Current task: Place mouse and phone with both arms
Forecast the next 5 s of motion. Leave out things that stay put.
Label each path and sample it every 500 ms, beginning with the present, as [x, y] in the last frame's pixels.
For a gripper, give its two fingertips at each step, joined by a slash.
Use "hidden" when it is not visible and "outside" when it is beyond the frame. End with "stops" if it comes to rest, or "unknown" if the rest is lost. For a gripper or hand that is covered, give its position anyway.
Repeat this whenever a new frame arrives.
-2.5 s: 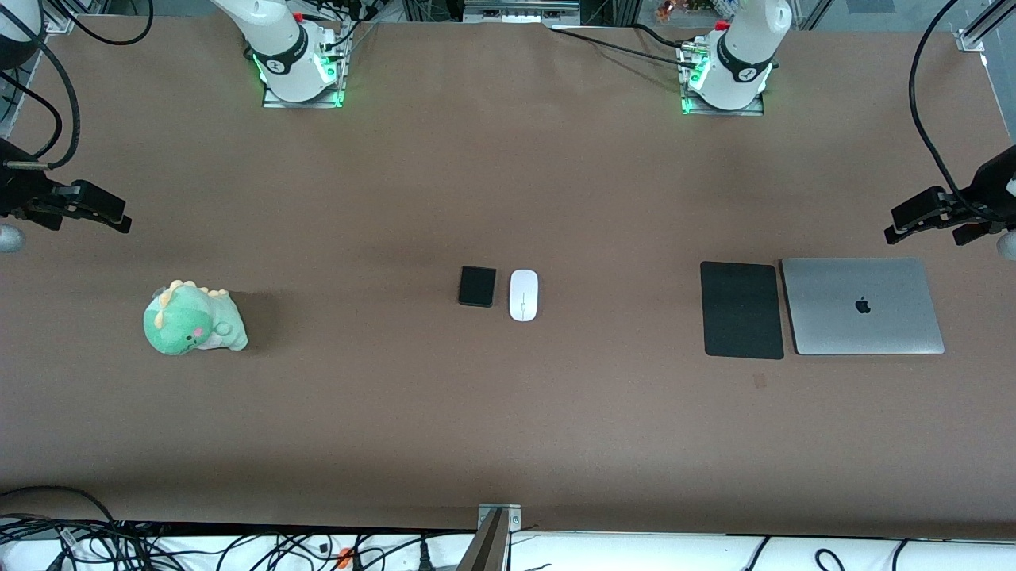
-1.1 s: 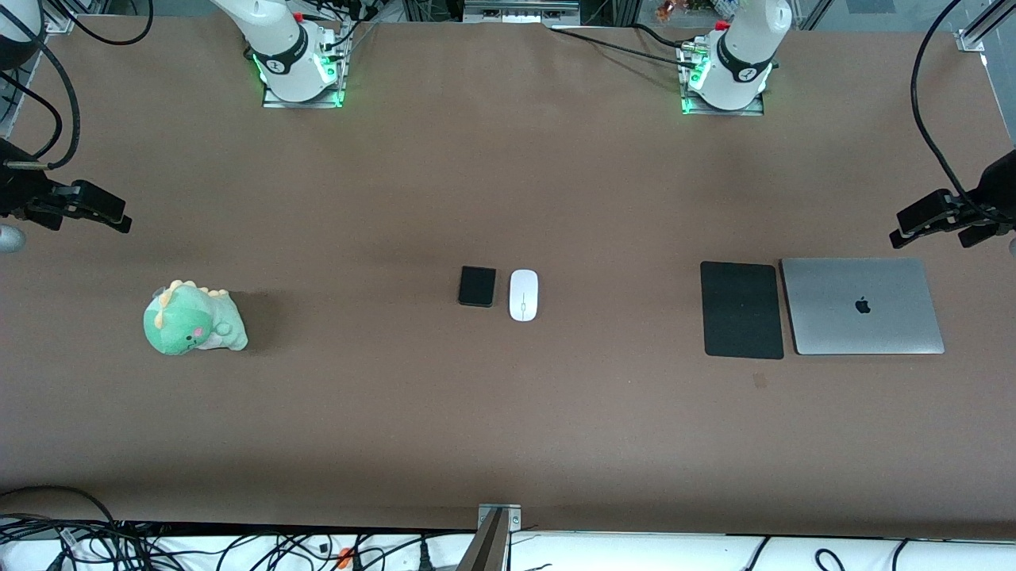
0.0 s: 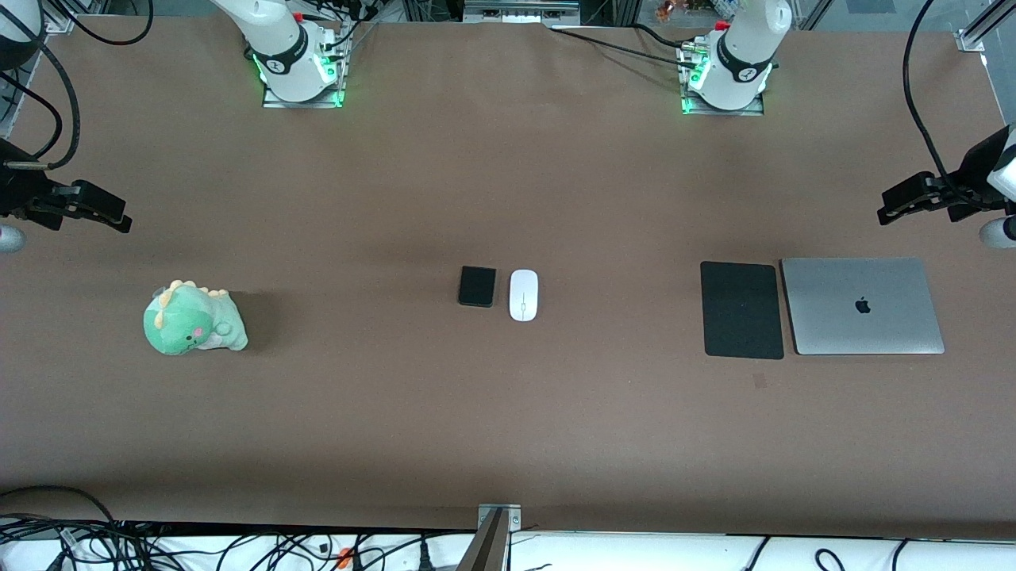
robot's left gripper: [882, 218]/[946, 215] [875, 218]/[939, 215] [874, 219]/[938, 215] [873, 222]/[937, 218] [851, 228]/[913, 227] [771, 249]/[830, 248] [631, 283]/[683, 281] [525, 280]/[570, 279] [506, 278]/[548, 278] [500, 282]/[540, 281] [505, 286]/[545, 285]
robot's right gripper: [63, 224]/[126, 227] [63, 224]/[126, 227] [63, 224]/[126, 227] [63, 224]/[126, 227] [64, 225]/[127, 227] [65, 225]/[127, 228] [65, 225]/[127, 228] [65, 225]/[127, 228] [66, 226]/[128, 229] [74, 229]/[135, 232] [120, 245]/[176, 245]

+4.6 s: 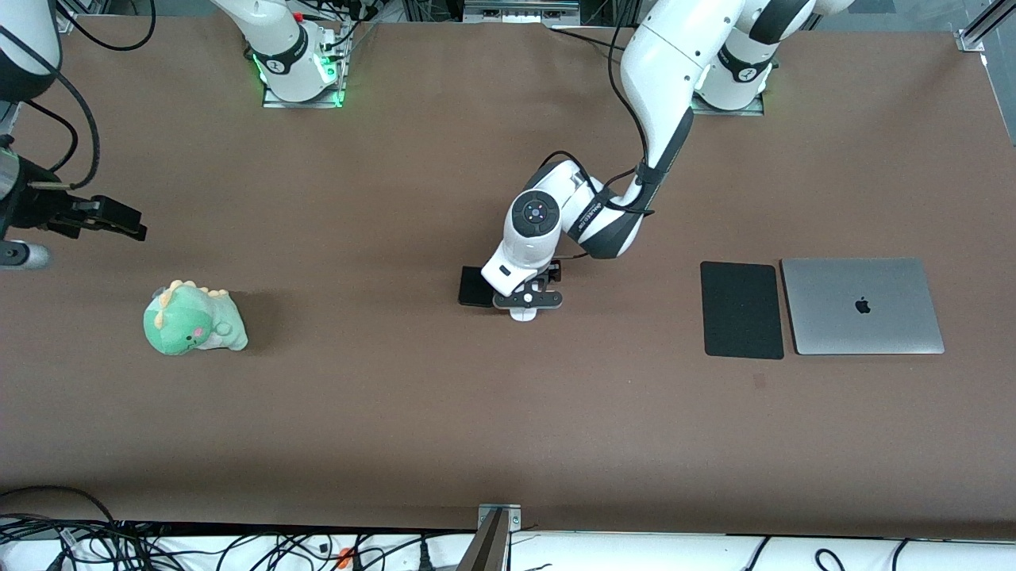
white computer mouse: [522, 295] [522, 295] [524, 296] [552, 314] [607, 343] [699, 350] [775, 343] [751, 319] [741, 313] stops
robot's left gripper: [500, 282]/[540, 282] [505, 286]/[545, 285] [510, 287]/[540, 286] [516, 295]/[543, 293] [582, 337]/[610, 329] [698, 361]/[727, 351] [763, 337]/[792, 334] [732, 310]/[759, 309] [724, 305]/[758, 305] [761, 326]/[806, 324] [839, 285]/[896, 280]
robot's right gripper: [81, 232]/[141, 235] [132, 248]/[187, 247] [180, 275]/[233, 271] [238, 284]/[288, 289] [295, 297]/[342, 306] [378, 299]/[422, 307] [430, 288]/[472, 293] [450, 277]/[490, 279] [450, 278]/[489, 280] [453, 282]/[493, 285] [459, 287]/[495, 289]

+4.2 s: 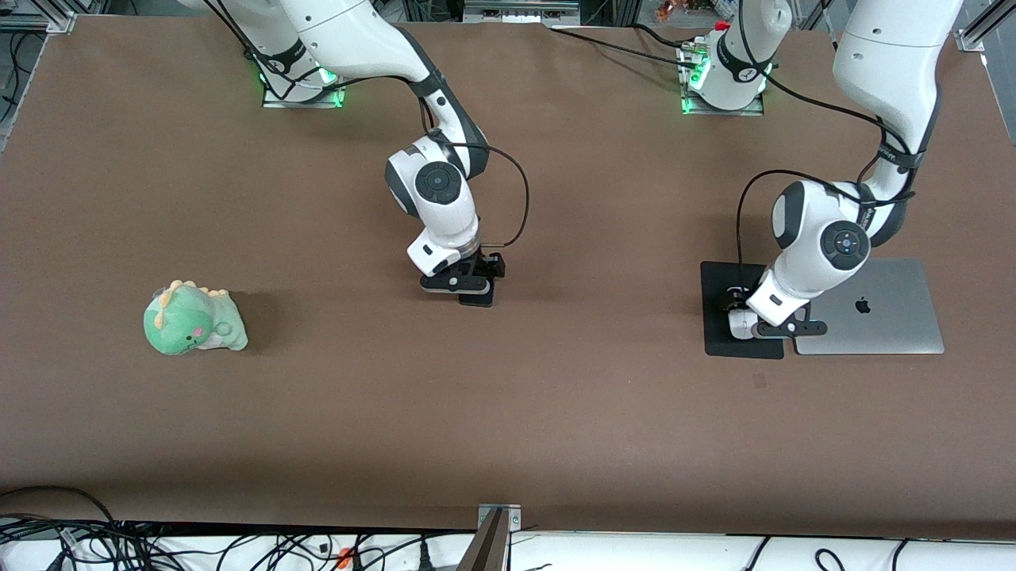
small black phone: [476, 285] [475, 287] [473, 289] [470, 291] [410, 301] [351, 311] [295, 320] stops
robot's left gripper: [726, 310]/[767, 309] [787, 327]/[835, 323] [856, 256]/[916, 251] [861, 249]/[922, 244] [875, 246]/[938, 241] [856, 247]/[917, 243] [872, 238]/[932, 231] [873, 237]/[934, 230] [879, 237]/[941, 230] [887, 237]/[951, 230] [913, 237]/[977, 227]
robot's right gripper: [450, 279]/[490, 281] [455, 284]/[495, 286] [461, 287]/[494, 289] [446, 294]/[480, 295] [367, 328]/[402, 326] [275, 326]/[310, 324] [277, 324]/[312, 322] [272, 327]/[314, 325] [260, 328]/[304, 326] [198, 284]/[247, 283] [107, 217]/[163, 219]

